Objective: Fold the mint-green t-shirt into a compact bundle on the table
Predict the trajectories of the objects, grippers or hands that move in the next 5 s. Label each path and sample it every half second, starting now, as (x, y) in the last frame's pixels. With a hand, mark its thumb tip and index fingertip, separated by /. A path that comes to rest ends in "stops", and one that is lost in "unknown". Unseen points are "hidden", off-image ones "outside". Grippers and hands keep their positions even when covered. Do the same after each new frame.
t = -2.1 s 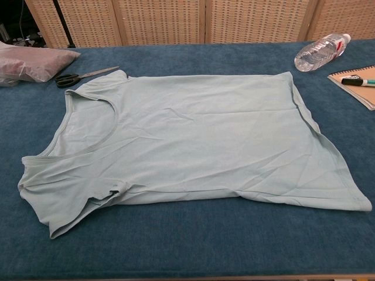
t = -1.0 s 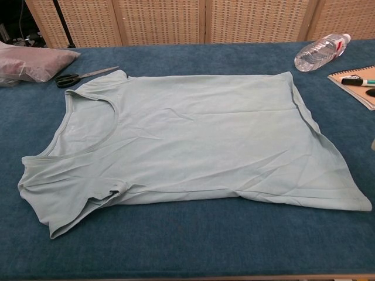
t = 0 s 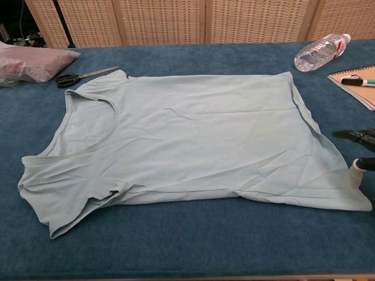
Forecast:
left robot hand: outside outside outside outside outside outside outside (5, 215)/(12, 184) (16, 232)/(30, 205) (33, 230)/(43, 204) (45, 225)/(52, 206)
right robot hand: (374, 214)/(354, 187) (374, 212)/(354, 185) (370, 210)/(354, 191) (363, 206)/(356, 195) (359, 203)/(359, 197) (357, 202)/(360, 198) (357, 201)/(361, 196) (358, 199)/(362, 194) (358, 198)/(362, 193) (360, 195)/(364, 190) (361, 192)/(366, 187)

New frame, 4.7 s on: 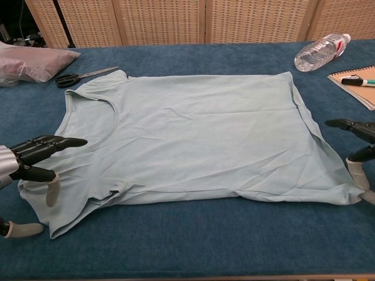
mint-green t-shirt: (189, 142) (189, 142) (189, 142) (188, 142) (183, 147) (178, 168) (176, 197) (175, 208) (174, 188) (171, 168) (166, 157)
left robot hand: (42, 228)/(50, 205) (47, 223)/(54, 207) (47, 217)/(45, 211) (35, 214)/(28, 209) (6, 217)/(5, 211) (0, 245)/(0, 238) (0, 280)/(0, 276) (0, 280)/(0, 280) (9, 205)/(6, 202) (25, 137)/(19, 132) (59, 105)/(50, 101)
right robot hand: (360, 194)/(364, 189) (361, 190)/(366, 186) (362, 189)/(367, 184) (362, 189)/(366, 184) (364, 210)/(369, 205) (373, 252)/(374, 247) (374, 280)/(374, 280) (374, 280)/(374, 280) (365, 204)/(368, 201) (351, 137)/(355, 132) (327, 113)/(330, 108)

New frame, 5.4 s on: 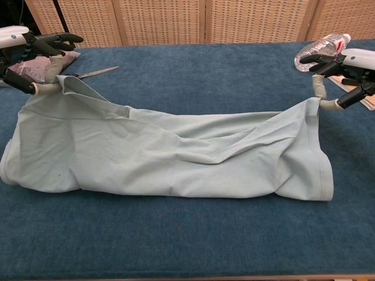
left robot hand: (61, 87)/(50, 82) (58, 81)/(47, 77) (59, 84)/(49, 80) (60, 88)/(50, 84) (58, 92)/(48, 89) (54, 99)/(49, 88) (50, 113)/(60, 62) (47, 109)/(61, 54) (27, 126)/(54, 64) (15, 143)/(53, 87) (21, 142)/(53, 108)
right robot hand: (319, 103)/(322, 98) (317, 107)/(320, 102) (318, 117)/(312, 99) (324, 121)/(306, 76) (345, 108)/(329, 48) (374, 100)/(358, 33) outside outside outside outside outside

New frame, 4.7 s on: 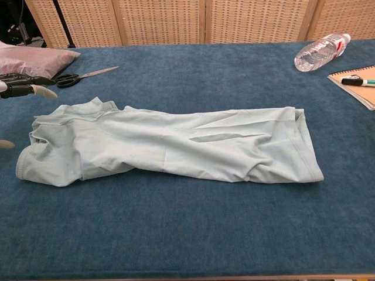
mint-green t-shirt: (165, 143) (165, 143) (165, 143) (165, 143) (165, 143) (165, 143) (164, 143) (164, 143) (162, 143) (138, 141) (96, 139)
left robot hand: (13, 146)/(56, 97) (26, 139)/(51, 116) (31, 141)/(47, 125) (38, 142)/(52, 128) (45, 142)/(58, 131) (44, 141)/(56, 131) (42, 140)/(49, 133) (42, 139)/(47, 132) (36, 135)/(41, 130) (17, 129)/(19, 123) (0, 124)/(0, 118)

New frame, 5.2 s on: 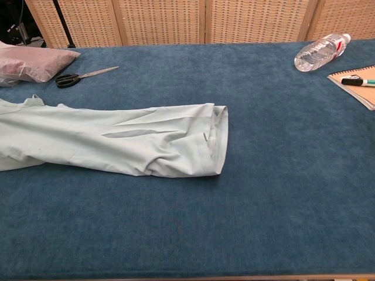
mint-green t-shirt: (77, 138) (42, 135) (47, 133) (66, 129) (87, 129) (100, 131) (105, 133) stops
left robot hand: outside outside outside (50, 84)/(56, 76) (79, 90)/(85, 81) (117, 103)/(123, 96) (139, 112)/(145, 105) (149, 118)/(169, 93) (142, 112)/(182, 53) (114, 108)/(150, 48) (74, 134)/(100, 100)

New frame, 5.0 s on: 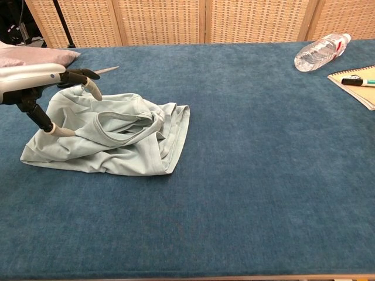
left robot hand: (74, 134)/(100, 100) (82, 138)/(98, 112) (92, 136)/(99, 115) (96, 132)/(97, 119) (108, 139)/(111, 129) (121, 154)/(127, 141) (129, 173)/(143, 143) (129, 166)/(148, 123) (123, 154)/(148, 81) (77, 113)/(86, 32) (8, 90)/(8, 9)

